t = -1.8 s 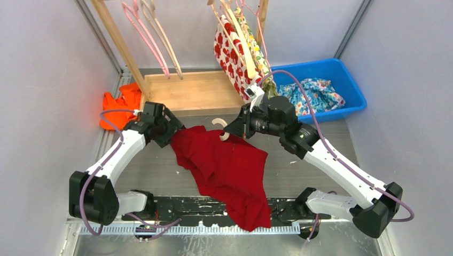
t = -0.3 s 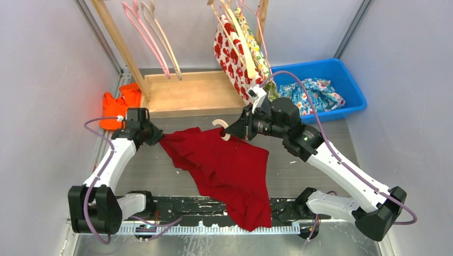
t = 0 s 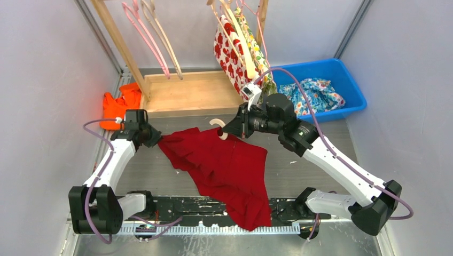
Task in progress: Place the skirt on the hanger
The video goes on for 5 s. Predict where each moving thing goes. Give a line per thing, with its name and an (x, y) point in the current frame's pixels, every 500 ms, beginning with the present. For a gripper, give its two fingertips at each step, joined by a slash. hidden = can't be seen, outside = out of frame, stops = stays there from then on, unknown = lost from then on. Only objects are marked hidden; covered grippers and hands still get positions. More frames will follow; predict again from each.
red ruffled skirt: (224, 171) (222, 170) (223, 170) (223, 170) (223, 170) (223, 170) (223, 170) (223, 170) (221, 169) (217, 156) (214, 145)
beige hanger: (217, 142) (216, 139) (218, 140) (218, 140) (218, 140) (218, 140) (218, 140) (218, 140) (215, 137) (209, 124) (205, 114)
robot's left gripper: (161, 138)/(162, 137) (152, 141)/(158, 134) (149, 140)/(156, 133) stops
robot's right gripper: (224, 128)/(224, 128) (222, 124)/(223, 124) (224, 125)/(225, 124) (225, 125)/(225, 125) (225, 125)/(225, 125) (225, 125)/(225, 125) (225, 125)/(225, 125) (225, 125)/(225, 125) (220, 122)/(221, 122) (213, 107)/(214, 107) (211, 95)/(211, 95)

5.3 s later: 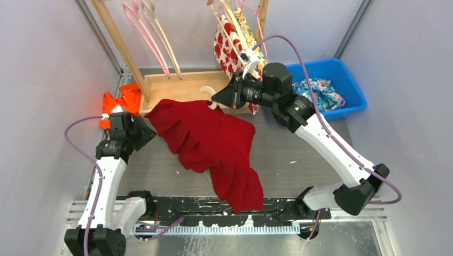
red ruffled skirt: (213, 146) (215, 147) (217, 147) (222, 143) (228, 139) (215, 133) (205, 127) (210, 116) (214, 101) (211, 87) (203, 70)
beige hanger: (206, 114) (212, 115) (215, 113) (218, 109) (225, 108) (213, 101) (203, 96) (208, 85) (213, 71) (208, 59) (200, 40)
robot's left gripper: (147, 140)/(154, 133) (150, 143)/(163, 132) (154, 140)/(167, 129) (153, 140)/(166, 129) (153, 138)/(167, 128) (154, 137)/(168, 128) (156, 141)/(170, 132) stops
robot's right gripper: (214, 97)/(214, 96) (223, 99)/(223, 99) (219, 96)/(220, 95) (223, 91)/(223, 91) (232, 90)/(233, 90) (219, 83)/(220, 83) (208, 77)/(209, 77) (212, 73)/(213, 73) (220, 51)/(221, 51) (212, 39)/(213, 39) (205, 17)/(206, 17)

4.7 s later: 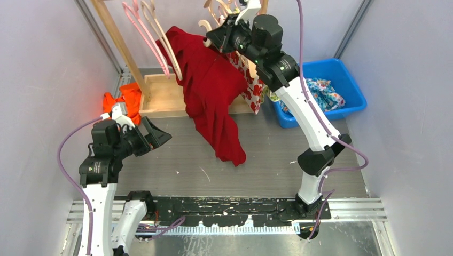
red ruffled skirt: (209, 81) (198, 59) (199, 50) (201, 47) (199, 49) (195, 49) (194, 49) (203, 56) (206, 60) (204, 62) (202, 64)
beige hanger: (205, 54) (195, 27) (197, 18) (201, 13) (198, 14) (194, 15) (192, 16) (199, 16) stops
robot's left gripper: (155, 143)/(170, 135) (155, 144)/(171, 136) (154, 147)/(170, 138) (153, 148)/(170, 140) (154, 150)/(171, 141) (155, 150)/(171, 141) (155, 150)/(171, 141) (155, 150)/(171, 141) (155, 150)/(171, 141) (155, 152)/(171, 143) (157, 155)/(173, 146)
robot's right gripper: (208, 34)/(209, 33) (203, 7)/(204, 7) outside outside outside outside outside (194, 1)/(197, 1) (195, 6)/(199, 5) (215, 17)/(223, 15) (221, 75)/(238, 69)

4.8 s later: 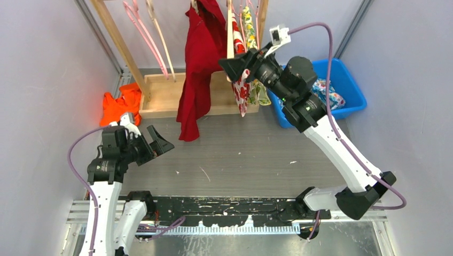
robot's left gripper: (157, 154)/(173, 145) (158, 154)/(174, 144) (160, 152)/(175, 142) (158, 148)/(173, 137) (156, 146)/(170, 133) (156, 144)/(170, 131) (156, 143)/(170, 131) (151, 140)/(166, 128) (138, 134)/(156, 123) (135, 136)/(154, 129) (140, 128)/(159, 124)
robot's right gripper: (219, 61)/(235, 55) (226, 85)/(242, 80) (233, 98)/(250, 94) (234, 107)/(252, 103) (234, 110)/(252, 106) (236, 111)/(254, 107) (242, 114)/(260, 111) (267, 107)/(284, 111) (278, 115)/(296, 121) (291, 117)/(310, 124) (296, 110)/(316, 117)

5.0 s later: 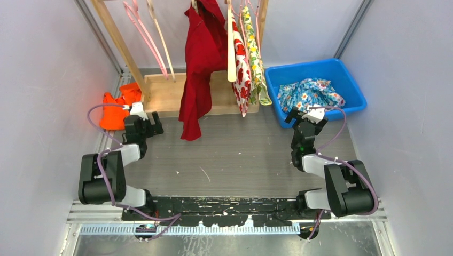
robot's left gripper: (141, 127)/(160, 123) (147, 128)/(165, 126) (150, 127)/(168, 126) stops
robot's right gripper: (296, 110)/(316, 117) (296, 112)/(315, 120) (295, 115)/(316, 123) (295, 127)/(316, 134) (294, 130)/(314, 137) (294, 125)/(313, 131) (289, 123)/(308, 128) stops

